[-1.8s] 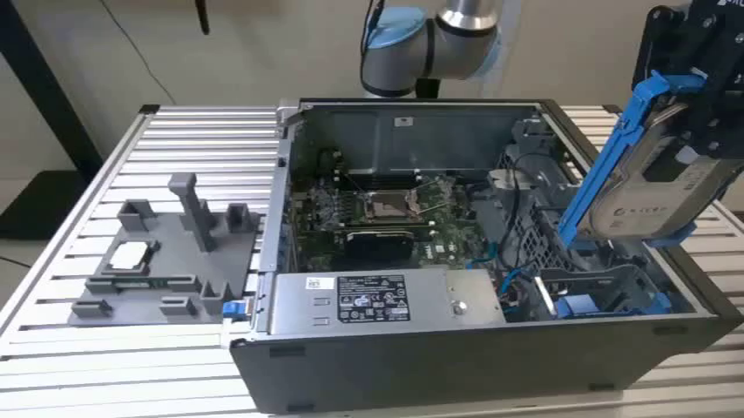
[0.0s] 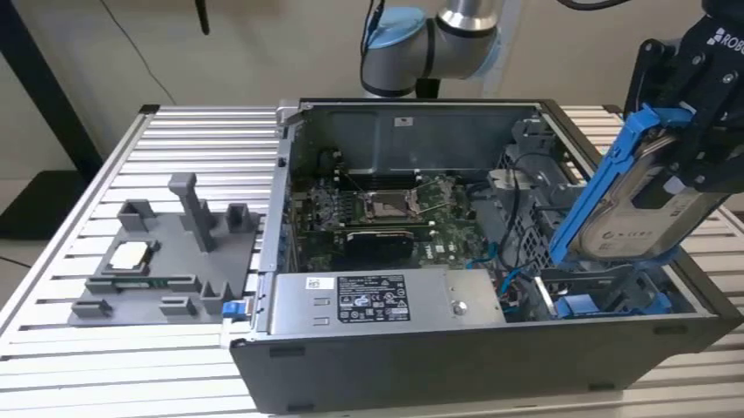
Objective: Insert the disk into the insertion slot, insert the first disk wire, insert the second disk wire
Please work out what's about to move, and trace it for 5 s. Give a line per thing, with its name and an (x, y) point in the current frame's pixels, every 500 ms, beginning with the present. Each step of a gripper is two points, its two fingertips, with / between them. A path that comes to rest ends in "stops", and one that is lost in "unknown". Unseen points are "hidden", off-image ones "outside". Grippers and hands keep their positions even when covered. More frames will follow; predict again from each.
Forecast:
hard disk in blue caddy: (644, 192) (644, 197) (644, 203) (642, 209) (640, 214) (636, 221) (634, 228) (630, 233) (629, 237) (633, 236) (627, 243)
gripper: (627, 186)/(644, 205) (630, 193)/(648, 213) (628, 196)/(646, 216) (624, 202)/(641, 222) (624, 202)/(641, 222) (622, 206)/(639, 226) (617, 216)/(633, 236) (613, 223)/(628, 244) stops

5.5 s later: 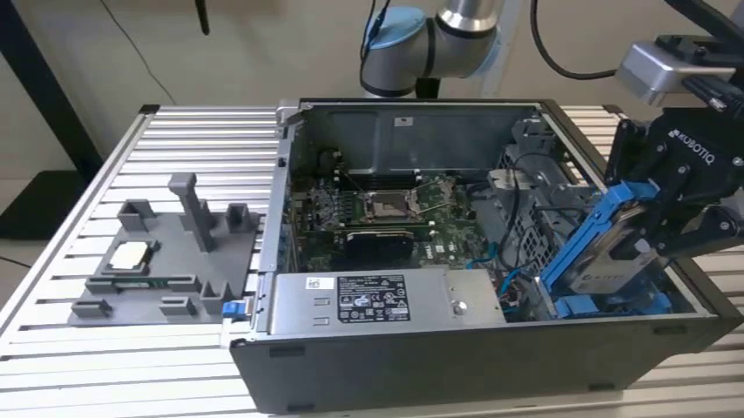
hard disk in blue caddy: (618, 252) (600, 281) (588, 298) stops
gripper: (607, 236)/(620, 256) (595, 231)/(620, 267) (598, 216)/(630, 262) (600, 203)/(629, 246) (588, 199)/(610, 235) (575, 193)/(593, 228) (578, 190)/(597, 226) (581, 189)/(600, 225) (585, 193)/(605, 229) (571, 195)/(591, 230) (583, 195)/(603, 230)

